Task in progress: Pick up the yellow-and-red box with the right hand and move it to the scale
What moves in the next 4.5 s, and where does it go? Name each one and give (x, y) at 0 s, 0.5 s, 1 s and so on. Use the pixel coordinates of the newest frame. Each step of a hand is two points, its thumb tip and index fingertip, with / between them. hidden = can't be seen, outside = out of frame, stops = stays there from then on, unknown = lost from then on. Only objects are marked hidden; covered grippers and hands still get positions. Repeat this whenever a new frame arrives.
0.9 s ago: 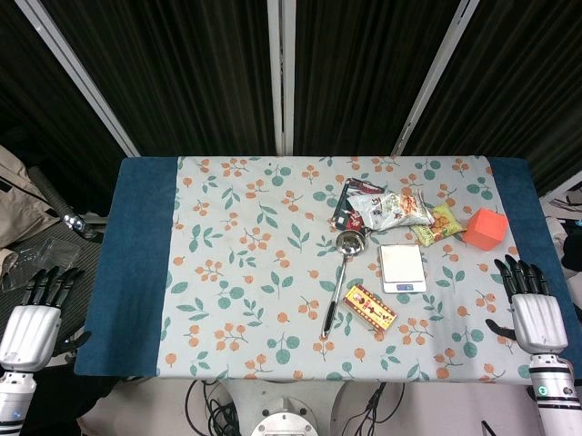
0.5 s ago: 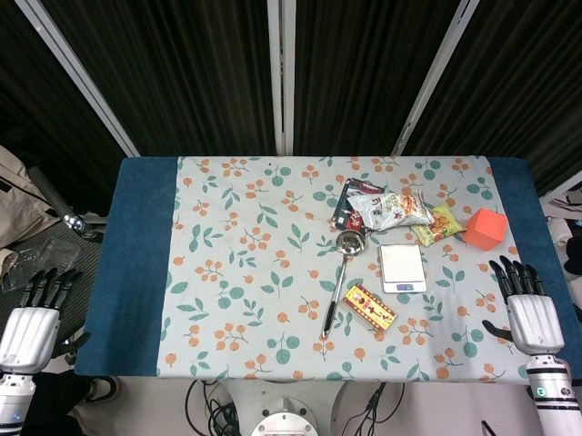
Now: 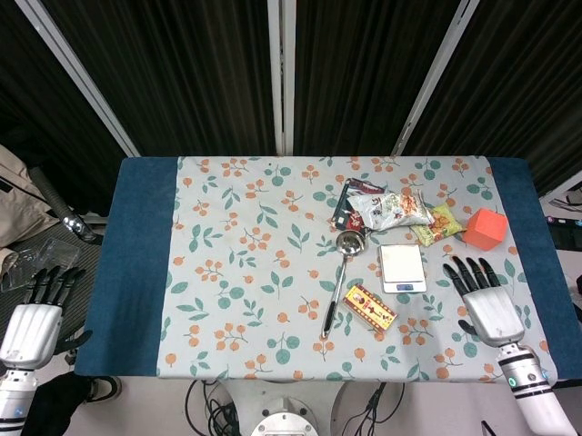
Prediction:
yellow-and-red box: (369, 309) (369, 309) (369, 309) (368, 310) (364, 311) (375, 299) (416, 258) (411, 259) (406, 260) (403, 261)
right robot hand: (459, 322)/(445, 265) (386, 320)/(366, 283) (376, 324)/(350, 287) (373, 327)/(341, 288) (375, 332)/(338, 288) (387, 322)/(351, 273) (420, 283)/(404, 228) (416, 285)/(399, 230) (412, 286)/(395, 231) (410, 286)/(392, 233)

